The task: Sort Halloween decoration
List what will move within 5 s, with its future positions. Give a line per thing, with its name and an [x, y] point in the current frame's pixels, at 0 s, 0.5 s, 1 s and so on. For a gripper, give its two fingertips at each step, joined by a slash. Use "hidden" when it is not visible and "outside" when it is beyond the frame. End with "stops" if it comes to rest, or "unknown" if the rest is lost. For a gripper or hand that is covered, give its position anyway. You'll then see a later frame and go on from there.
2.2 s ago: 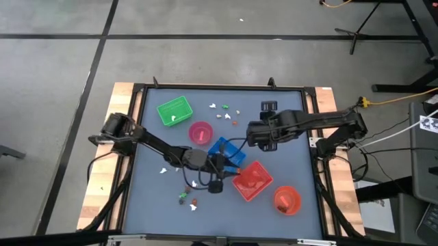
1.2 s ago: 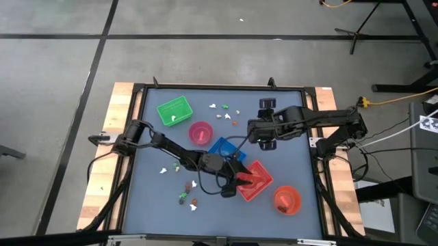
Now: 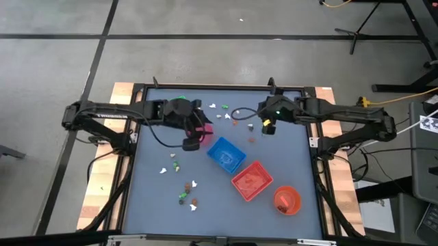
green figurine: [264, 134] [264, 134] hidden hidden hidden hidden hidden hidden hidden [232, 148] [231, 153]
robot's right gripper: [258, 111]/[260, 104] [266, 120]/[270, 114] [264, 130]/[269, 126] [262, 130]/[267, 127] [261, 134]/[266, 132] [261, 135]/[264, 133] [260, 134]/[262, 133] [251, 137]/[252, 135] [239, 140]/[240, 138] [233, 152]/[233, 150] [233, 155]/[233, 152]

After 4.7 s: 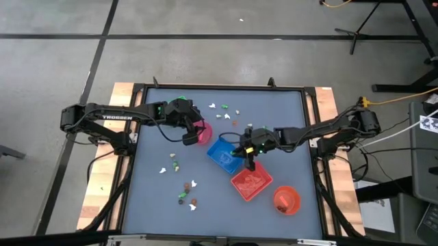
green figurine: [231, 153] [231, 153] [231, 153] [227, 165] stops
robot's left gripper: [205, 121]/[206, 128] [205, 121]/[206, 128] [205, 121]/[206, 128] [205, 121]/[206, 128] [192, 131]/[193, 138] [180, 147]/[181, 153] [173, 151]/[175, 157] [172, 153]/[174, 158] [172, 155]/[173, 157] [173, 155]/[173, 157] [176, 155]/[176, 156]

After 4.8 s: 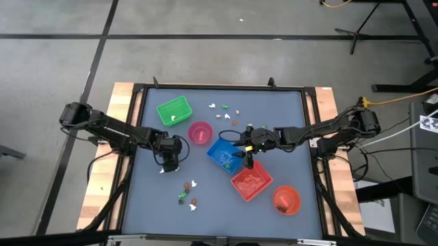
robot's left gripper: [174, 155]/[174, 157] [177, 155]/[177, 156] [188, 150]/[189, 152] [201, 137]/[202, 138] [200, 129]/[201, 130] [199, 128]/[202, 132] [200, 131]/[202, 138] [191, 150]/[192, 157] [176, 164]/[179, 169] [167, 170]/[170, 175] [163, 168]/[166, 174]

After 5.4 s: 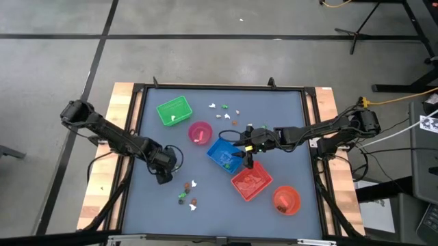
robot's left gripper: [163, 167]/[165, 173] [163, 167]/[165, 173] [162, 167]/[165, 174] [163, 168]/[165, 173] [163, 169]/[165, 171] [164, 169]/[164, 171] [165, 168]/[166, 170] [170, 158]/[171, 159] [179, 131]/[180, 133] [173, 111]/[175, 112] [171, 108]/[173, 110]

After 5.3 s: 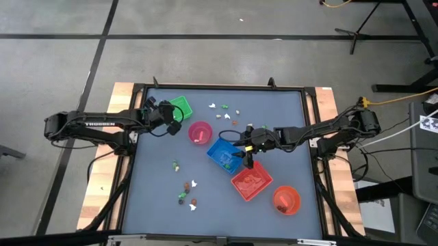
robot's right gripper: [232, 154]/[233, 145] [232, 154]/[233, 145] [232, 154]/[233, 145] [237, 148]/[238, 139] [255, 127]/[257, 119] [262, 126]/[263, 118] [264, 131]/[265, 123] [264, 131]/[265, 124] [264, 130]/[264, 127] [263, 130]/[263, 128] [255, 131]/[255, 130]

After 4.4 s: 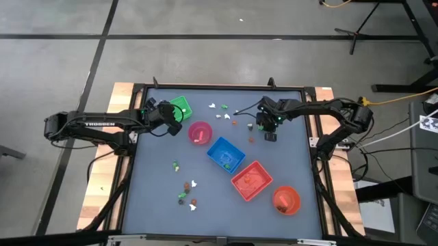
green figurine: [261, 128] [259, 127] [239, 141] [234, 151] [235, 159] stops
robot's left gripper: [171, 108]/[175, 113] [171, 108]/[175, 113] [171, 108]/[175, 113] [171, 108]/[175, 113] [171, 108]/[175, 113] [171, 108]/[175, 113] [189, 107]/[193, 112] [196, 136]/[197, 142] [181, 155]/[182, 161] [181, 161]/[182, 167] [180, 161]/[182, 169]
robot's right gripper: [264, 129]/[264, 128] [259, 130]/[259, 129] [239, 142]/[239, 141] [236, 157]/[235, 155] [237, 159]/[235, 154] stops

